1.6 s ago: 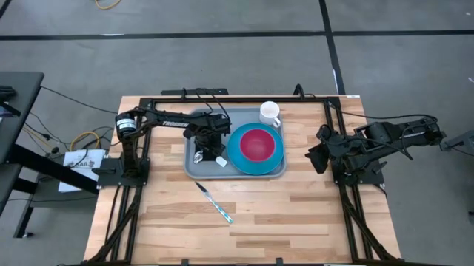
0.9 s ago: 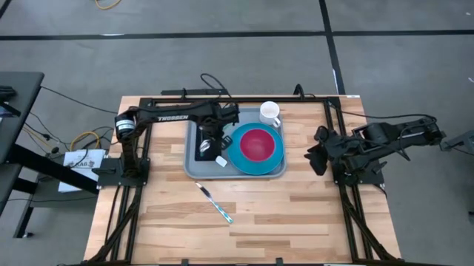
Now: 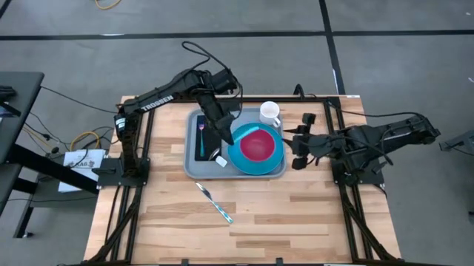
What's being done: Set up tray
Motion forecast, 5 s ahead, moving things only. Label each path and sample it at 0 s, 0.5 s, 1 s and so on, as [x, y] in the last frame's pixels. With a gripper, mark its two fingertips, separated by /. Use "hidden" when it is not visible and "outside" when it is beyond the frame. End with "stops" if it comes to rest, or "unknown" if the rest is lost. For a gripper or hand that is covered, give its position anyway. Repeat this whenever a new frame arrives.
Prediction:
robot's right gripper: [283, 138]/[284, 131] [267, 134]/[268, 127] [264, 133]/[265, 126] [266, 135]/[267, 128] [261, 139]/[262, 132] [255, 139]/[255, 132] [251, 138]/[251, 132] [250, 136]/[250, 134] stops

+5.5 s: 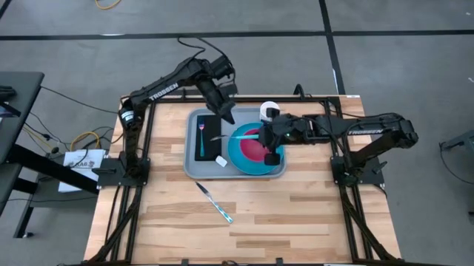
spoon with teal handle: [238, 137] [224, 130] [210, 123] [205, 125] [207, 134] [209, 138] [209, 136] [201, 137] stops
robot's left gripper: [233, 124]/[234, 124] [214, 102]/[216, 104] [182, 71]/[184, 74] [171, 61]/[174, 64] [172, 63]/[175, 66] stops
robot's right gripper: [253, 138]/[253, 136] [241, 146]/[241, 145] [210, 139]/[211, 139] [198, 140]/[198, 141] [198, 142]/[198, 143] [201, 146]/[202, 147] [203, 139]/[203, 140] [192, 141]/[193, 142] [192, 141]/[193, 143] [187, 139]/[189, 146] [177, 138]/[179, 148]

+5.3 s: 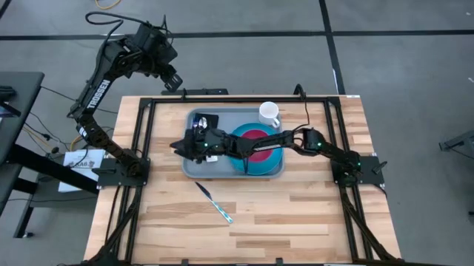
robot's left gripper: [173, 68]/[176, 71] [175, 74]/[177, 76] [175, 76]/[178, 78] [176, 81]/[179, 84] [179, 113]/[180, 117] [165, 159]/[165, 162] [167, 164]/[167, 168] [173, 171]/[173, 174] [176, 172]/[176, 176] stops
robot's right gripper: [170, 144]/[174, 151] [199, 157]/[207, 152] [230, 198]/[238, 190] [229, 216]/[238, 208] [226, 219]/[234, 211] [226, 222]/[234, 213] [223, 213]/[230, 204] [219, 216]/[226, 207] [222, 215]/[229, 206] [222, 219]/[229, 209] [214, 219]/[220, 208]

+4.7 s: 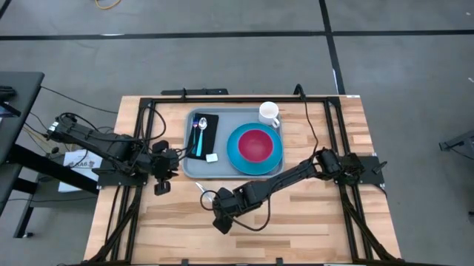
robot's left gripper: [179, 171]/[179, 175] [179, 171]/[180, 175] [187, 178]/[188, 182] [196, 183]/[198, 185] [213, 197]/[216, 198] [209, 208]/[217, 208] [211, 207]/[219, 205] [211, 202]/[218, 199] [221, 213]/[228, 211] [219, 215]/[226, 213] [218, 215]/[223, 214]
robot's right gripper: [222, 219]/[229, 209] [207, 222]/[212, 210] [219, 205]/[223, 192] [250, 190]/[253, 178] [269, 179]/[272, 168] [276, 178]/[279, 167] [280, 177]/[283, 165] [280, 172]/[282, 160] stops

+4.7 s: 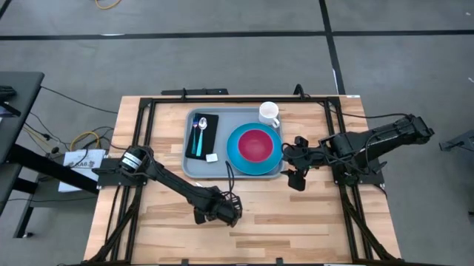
knife with teal handle: [214, 202] [217, 203] [219, 203] [218, 203] [213, 205] [213, 209] [210, 188] [208, 157] [209, 137] stops
robot's left gripper: [218, 215]/[225, 213] [220, 215]/[221, 215] [219, 217]/[221, 217] [214, 217]/[215, 217] [213, 220]/[214, 220] [213, 231]/[214, 231] [208, 211]/[208, 211] [200, 170]/[201, 170] [204, 142]/[205, 143] [207, 144]/[208, 144] [209, 145]/[209, 146]

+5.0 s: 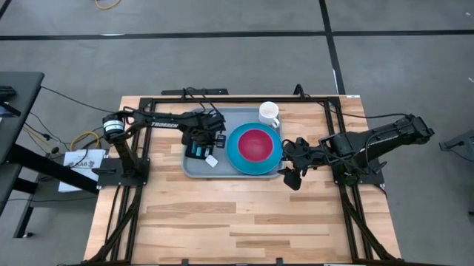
robot's left gripper: [209, 145]/[209, 146] [207, 145]/[208, 145] [206, 144]/[209, 145] [209, 141]/[214, 142] [214, 135]/[219, 137] [222, 141]/[226, 143] [222, 143]/[226, 143] [222, 143]/[226, 144] [230, 149]/[234, 152] [209, 179]/[207, 185] [180, 186]/[175, 191]
robot's right gripper: [278, 172]/[281, 161] [278, 171]/[281, 161] [278, 172]/[281, 161] [281, 170]/[284, 158] [296, 170]/[291, 159] [308, 164]/[301, 153] [313, 161]/[307, 150] [300, 169]/[297, 158] stops

